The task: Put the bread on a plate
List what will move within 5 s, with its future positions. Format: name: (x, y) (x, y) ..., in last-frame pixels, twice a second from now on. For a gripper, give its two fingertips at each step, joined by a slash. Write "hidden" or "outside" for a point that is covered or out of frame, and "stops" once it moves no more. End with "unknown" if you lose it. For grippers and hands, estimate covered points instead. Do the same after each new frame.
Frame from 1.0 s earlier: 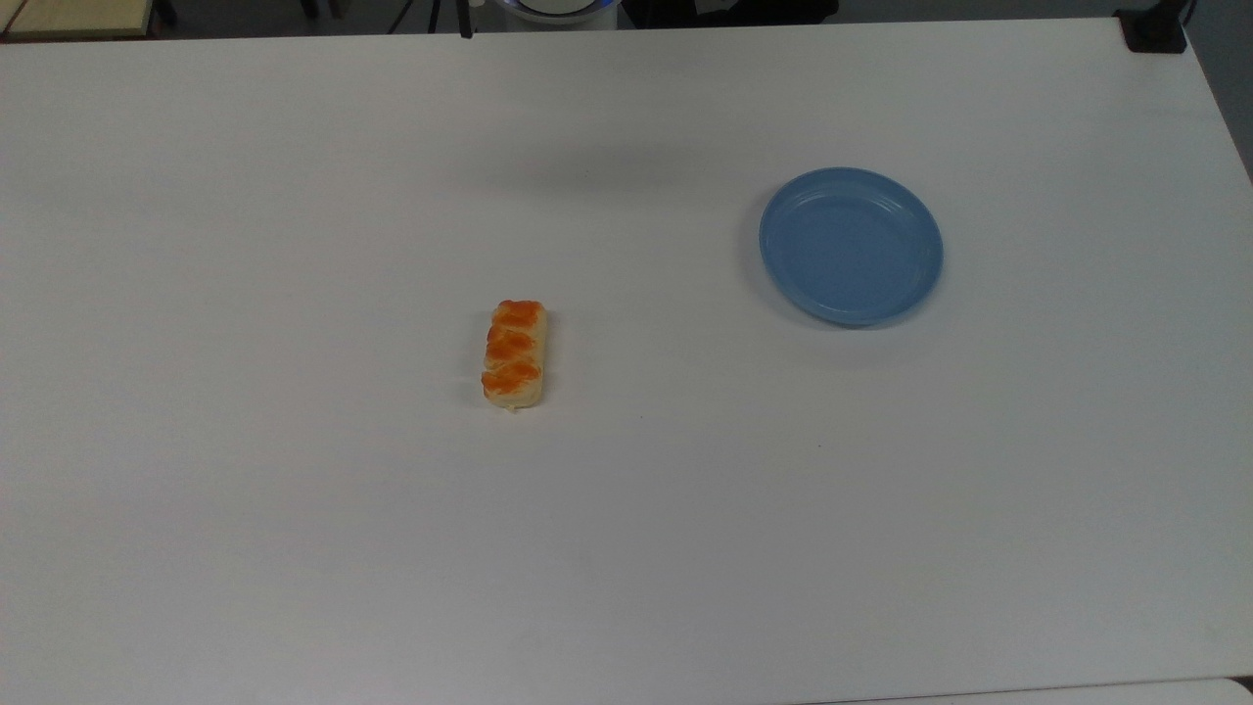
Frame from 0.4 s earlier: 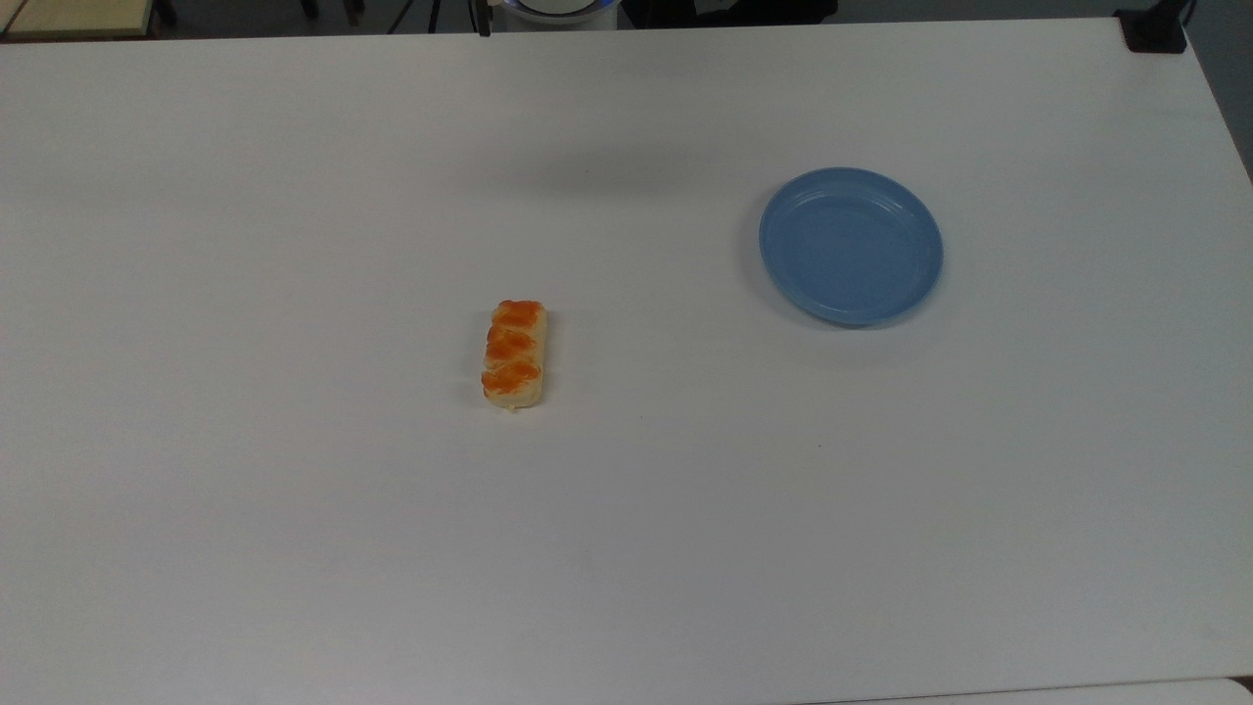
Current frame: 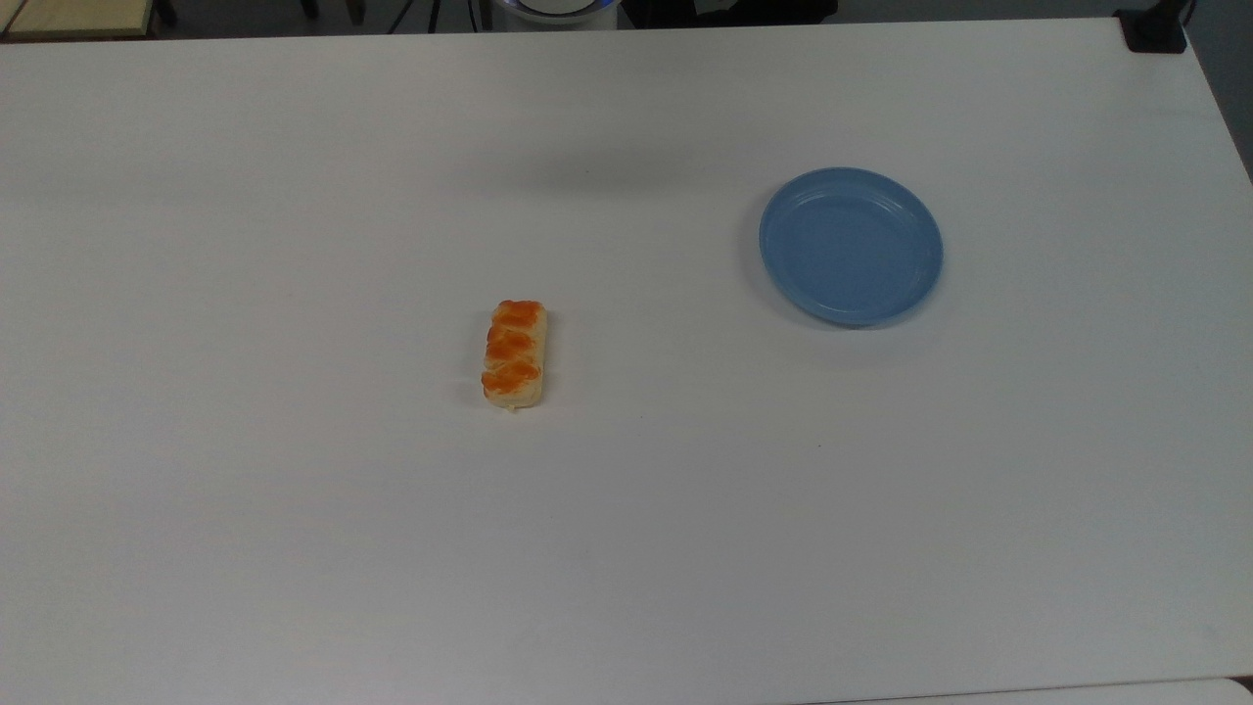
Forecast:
golden bread loaf: (515, 354) (515, 354) (515, 354) (515, 354) (515, 354) (515, 354) (515, 354) (515, 354) (509, 356) (557, 327) (701, 261)
gripper: (362, 16)/(481, 21) (363, 16)/(481, 20) (363, 17)/(481, 22) (374, 28)/(491, 32) (438, 112)/(546, 119) (493, 283)/(586, 296) (478, 327)/(566, 341) (467, 340)/(551, 356) (474, 343)/(543, 359) (533, 330)/(573, 338) (670, 261)/(713, 263)

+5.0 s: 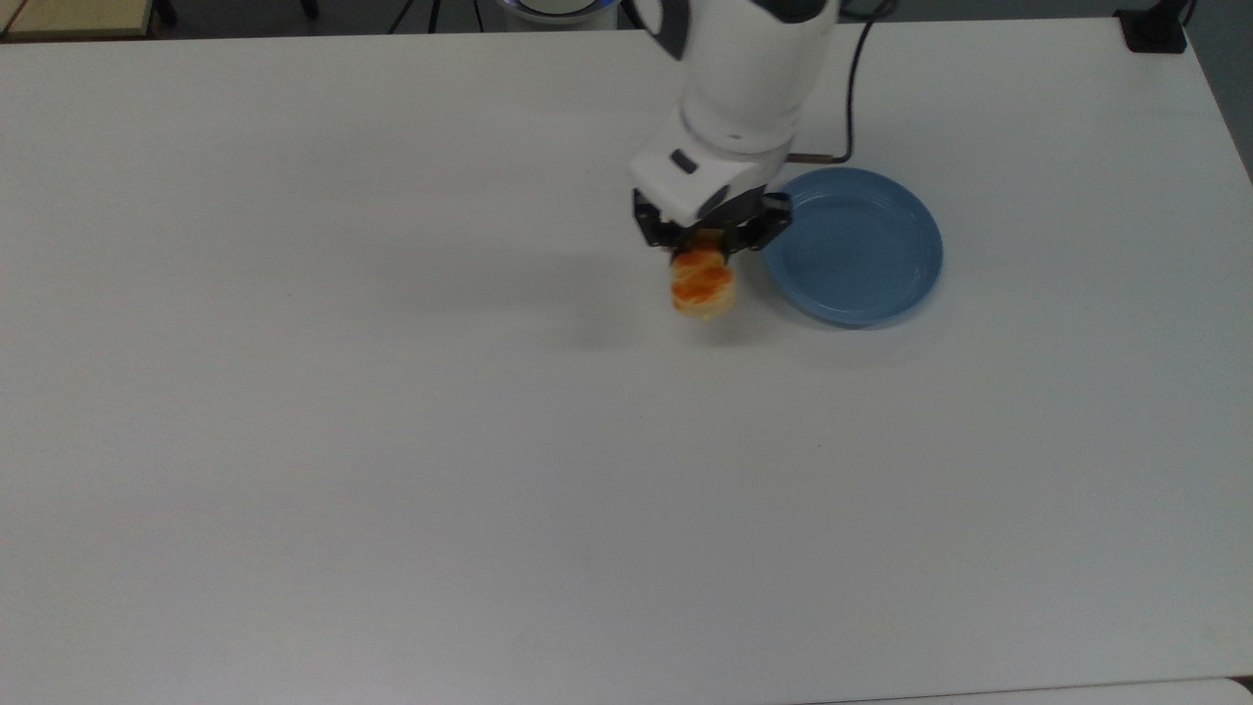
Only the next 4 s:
golden bread loaf: (703, 260) (829, 208) (838, 205) (841, 227) stops
gripper: (672, 260)/(714, 262) (807, 208)/(848, 209) (817, 205)/(853, 208) (819, 222)/(857, 227) (813, 219)/(883, 228) (790, 206)/(873, 222) (630, 76)/(734, 97) outside/(528, 2) outside

